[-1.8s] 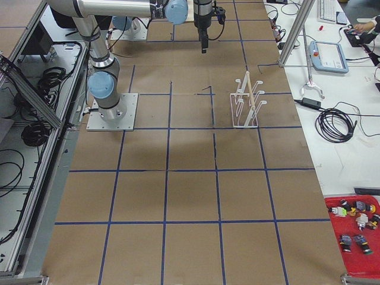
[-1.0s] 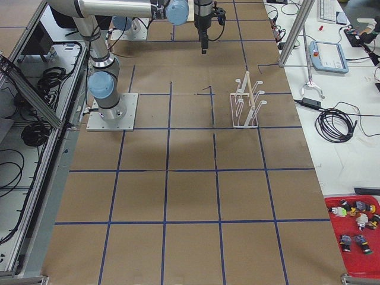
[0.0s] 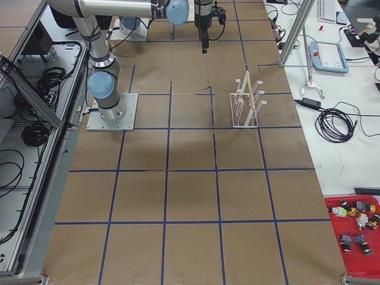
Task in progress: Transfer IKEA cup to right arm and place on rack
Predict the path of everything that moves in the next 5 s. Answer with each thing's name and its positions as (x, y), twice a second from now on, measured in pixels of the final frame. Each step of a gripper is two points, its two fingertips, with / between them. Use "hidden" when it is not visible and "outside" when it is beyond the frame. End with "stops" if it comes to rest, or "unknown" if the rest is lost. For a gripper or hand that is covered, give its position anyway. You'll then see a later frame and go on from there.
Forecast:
robot's left gripper: outside outside outside/(204, 3) (203, 5)/(203, 12) (201, 9)/(201, 15) (200, 8)/(201, 14) (201, 8)/(201, 14) (201, 10)/(201, 11) outside outside outside
robot's right gripper: (202, 42)/(204, 53) (202, 42)/(204, 53) (201, 42)/(204, 53) (201, 42)/(204, 53) (201, 42)/(204, 53) (201, 42)/(204, 53) (202, 40)/(203, 52) (207, 39)/(206, 53) (214, 27)/(208, 43) stops

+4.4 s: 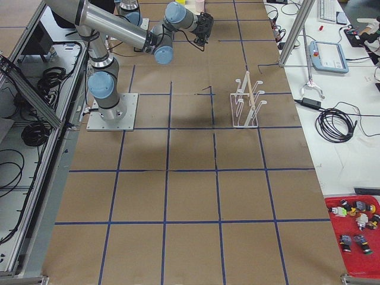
white cup: hidden hidden hidden hidden hidden (225, 1) (223, 7) (221, 13) (219, 18) (217, 24) (217, 24)
robot's left gripper: outside outside outside outside outside outside (219, 9)/(219, 9) (216, 12)/(216, 12) (212, 19)/(212, 19) stops
robot's right gripper: (212, 26)/(207, 42) (212, 25)/(207, 42) (213, 25)/(209, 41) (214, 24)/(209, 41) (217, 24)/(212, 40) (220, 25)/(213, 40) (223, 27)/(215, 42) (225, 27)/(217, 41) (224, 22)/(217, 36) (225, 18)/(217, 33) (224, 19)/(217, 33)

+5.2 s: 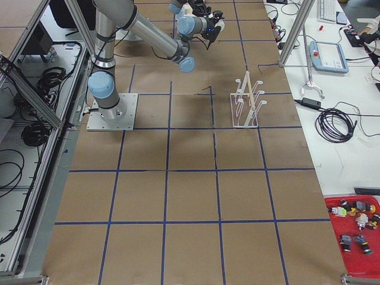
white cup: (217, 24) (217, 24) (217, 24) (216, 25) (219, 25) (228, 26) (240, 34) (255, 46) (259, 58) (263, 69) (262, 76)
robot's left gripper: (211, 21)/(210, 21) (211, 21)/(210, 21) (211, 21)/(210, 21) (211, 19)/(211, 19) (214, 17)/(207, 18) (219, 13)/(208, 15) (224, 7)/(216, 10) outside/(231, 2) outside/(232, 2) outside outside
robot's right gripper: (224, 19)/(216, 33) (224, 18)/(216, 31) (223, 19)/(217, 31) (223, 20)/(217, 30) (223, 20)/(218, 30) (229, 19)/(224, 30) (247, 27)/(244, 40) (261, 43)/(262, 55) (272, 59)/(275, 68) (271, 66)/(275, 74) (266, 73)/(269, 82)

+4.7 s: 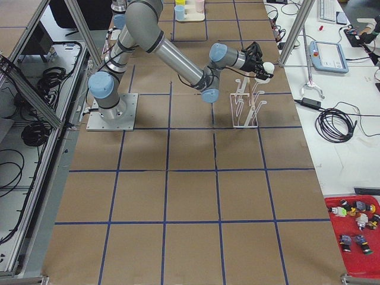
white cup: (265, 72) (261, 78) (259, 85) (258, 88) stops
light blue cup: (179, 13) (179, 13) (179, 13) (179, 13) (179, 13) (179, 13) (179, 13) (180, 12) (182, 8) (183, 4) hidden
robot's left gripper: outside outside outside outside outside (183, 3)/(183, 9) (181, 9)/(181, 14) (180, 10)/(180, 14) (180, 12)/(180, 12) (184, 4)/(184, 4) outside
robot's right gripper: (270, 68)/(273, 77) (265, 74)/(268, 83) (264, 71)/(268, 83) (267, 64)/(271, 76) (264, 40)/(270, 54) (254, 16)/(259, 32) (246, 3)/(249, 21) (247, 3)/(246, 21) stops

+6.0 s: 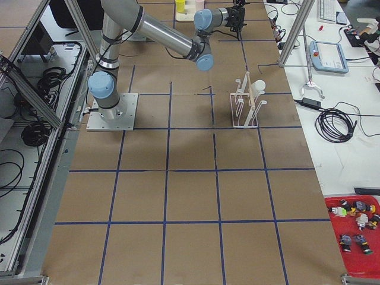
robot's left gripper: outside outside (229, 4)/(229, 4) (225, 14)/(224, 14) (224, 16)/(223, 17) stops
robot's right gripper: (249, 5)/(246, 24) (243, 11)/(238, 28) (236, 15)/(229, 31) (234, 18)/(226, 32) (232, 18)/(224, 33) (233, 16)/(226, 32) (234, 14)/(227, 29) (234, 12)/(228, 28) (236, 12)/(229, 27) (236, 12)/(229, 27) (236, 13)/(231, 24)

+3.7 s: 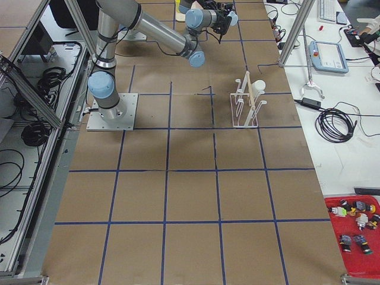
light blue cup: (230, 18) (231, 18) (231, 18) (231, 18) (231, 18) (237, 21) (244, 24) (252, 31) (264, 52) (275, 73) (276, 86)
robot's left gripper: (223, 18)/(223, 18) (223, 17)/(223, 17) (223, 17)/(223, 17) (224, 17)/(224, 17) (228, 15)/(221, 17) (228, 10)/(217, 13) (223, 1)/(214, 4) outside outside outside outside
robot's right gripper: (235, 11)/(228, 27) (236, 12)/(229, 27) (236, 12)/(230, 26) (236, 13)/(231, 24) (236, 13)/(231, 24) (236, 13)/(231, 24) (241, 14)/(236, 26) (258, 23)/(255, 36) (269, 40)/(271, 52) (281, 66)/(285, 76) (279, 82)/(283, 92)

